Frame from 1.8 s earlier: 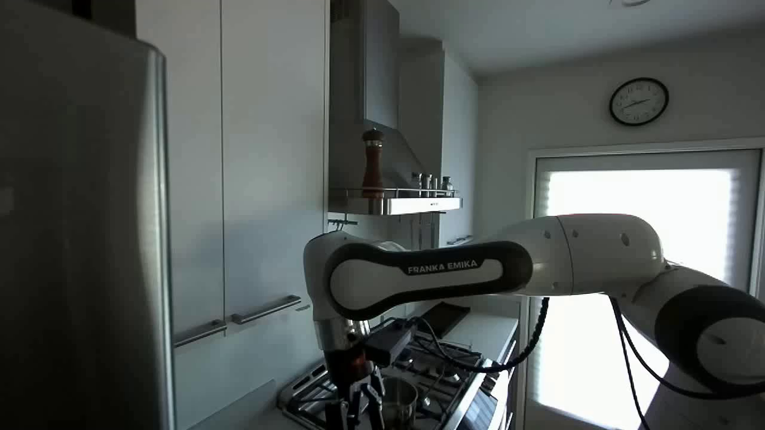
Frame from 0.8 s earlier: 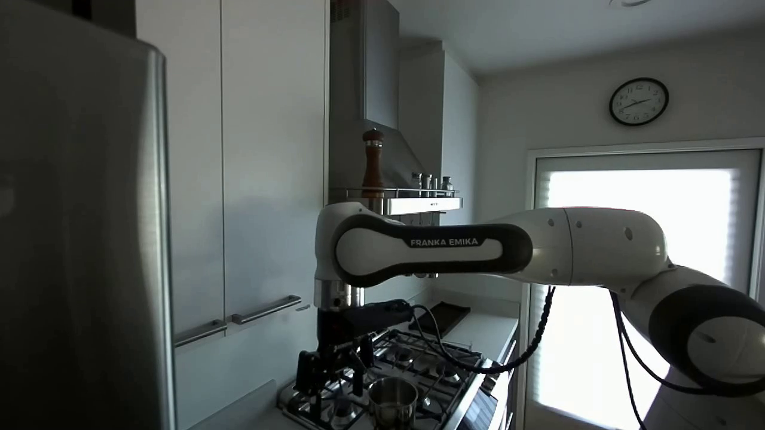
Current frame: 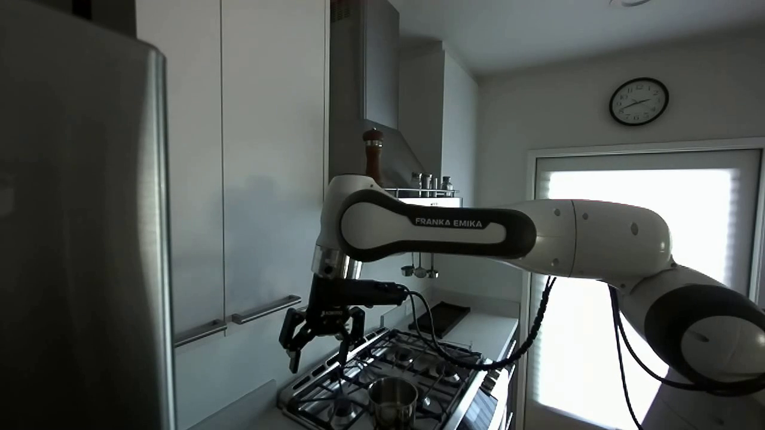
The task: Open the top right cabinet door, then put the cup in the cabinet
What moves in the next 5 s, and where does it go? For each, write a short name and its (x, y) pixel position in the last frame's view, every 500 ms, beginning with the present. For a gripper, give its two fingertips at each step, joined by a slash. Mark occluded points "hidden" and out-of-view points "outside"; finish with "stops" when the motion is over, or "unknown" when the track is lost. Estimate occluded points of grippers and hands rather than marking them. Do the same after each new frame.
white cabinet door with bar handle: (277, 149) (277, 149) (277, 149) (277, 149) (278, 149) (279, 149) (280, 149) (283, 149) (287, 150) (294, 151) (303, 152)
gripper: (340, 363)/(296, 370) (315, 342)/(273, 333) (291, 334)/(257, 312) (280, 333)/(256, 305) (278, 338)/(254, 310) (270, 341)/(248, 311) (273, 345)/(251, 316) (288, 346)/(262, 320) (300, 345)/(270, 322) (315, 347)/(283, 326) (334, 347)/(301, 329)

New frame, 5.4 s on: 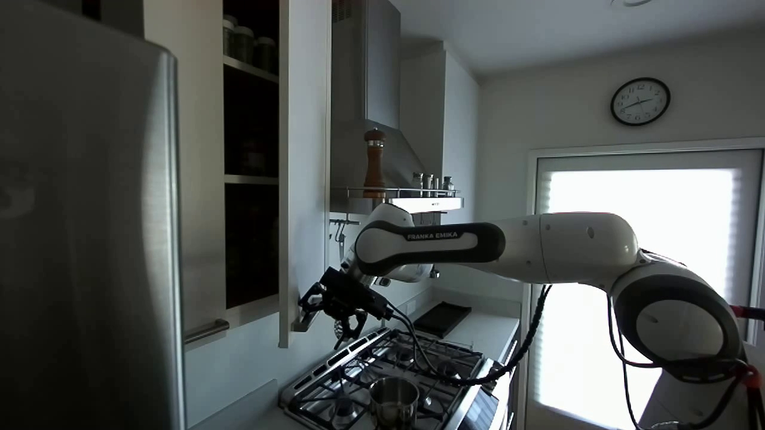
white cabinet door with bar handle: (306, 152) (314, 152) (322, 153) (330, 153) (337, 152) (344, 152) (351, 151) stops
gripper: (335, 347)/(302, 328) (342, 336)/(311, 319) (360, 332)/(329, 319) (367, 328)/(337, 317) (375, 326)/(347, 314) (378, 326)/(351, 312) (377, 310)/(353, 293) (381, 299)/(360, 280) (394, 301)/(373, 282) (411, 317)/(388, 302) (428, 341)/(403, 327)

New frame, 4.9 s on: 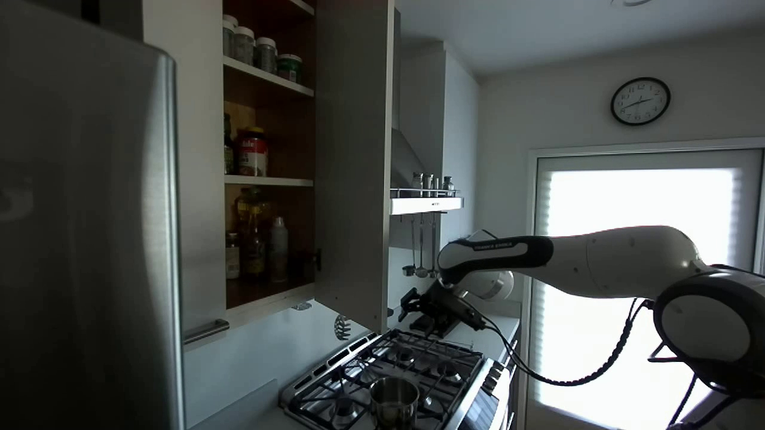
gripper: (425, 335)/(400, 321) (430, 344)/(405, 329) (427, 351)/(401, 341) (437, 392)/(410, 393) (427, 426)/outside (425, 429)/outside outside outside outside outside outside

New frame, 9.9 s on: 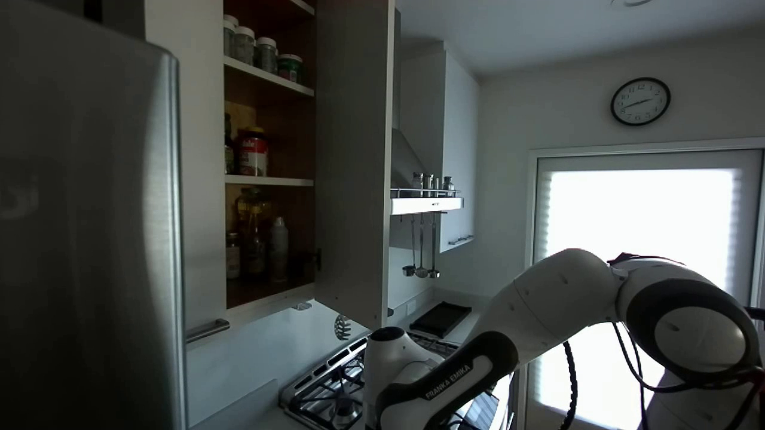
clear plastic cup: hidden hidden hidden hidden (302, 423) (288, 403) (274, 383) (269, 365) (268, 332) (264, 298) (252, 283)
gripper: outside outside outside outside outside (324, 405)/(320, 405) (306, 371)/(302, 371) (301, 363)/(297, 363) (301, 325)/(297, 325) (295, 301)/(291, 300) (281, 288)/(278, 287)

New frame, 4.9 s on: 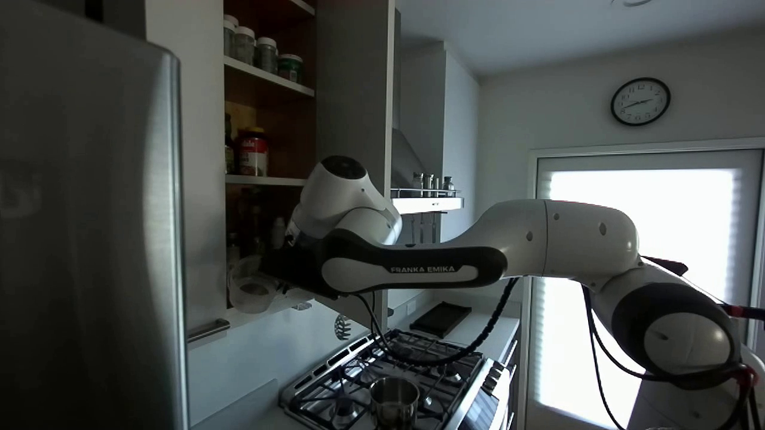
gripper: (284, 289)/(280, 288) (279, 286)/(276, 285) (280, 282)/(277, 280) (279, 282)/(276, 280) (272, 280)/(269, 279) (271, 282)/(265, 279) (280, 281)/(255, 270) (283, 274)/(251, 259) (288, 262)/(256, 247) (294, 262)/(261, 247) (310, 260)/(275, 247)

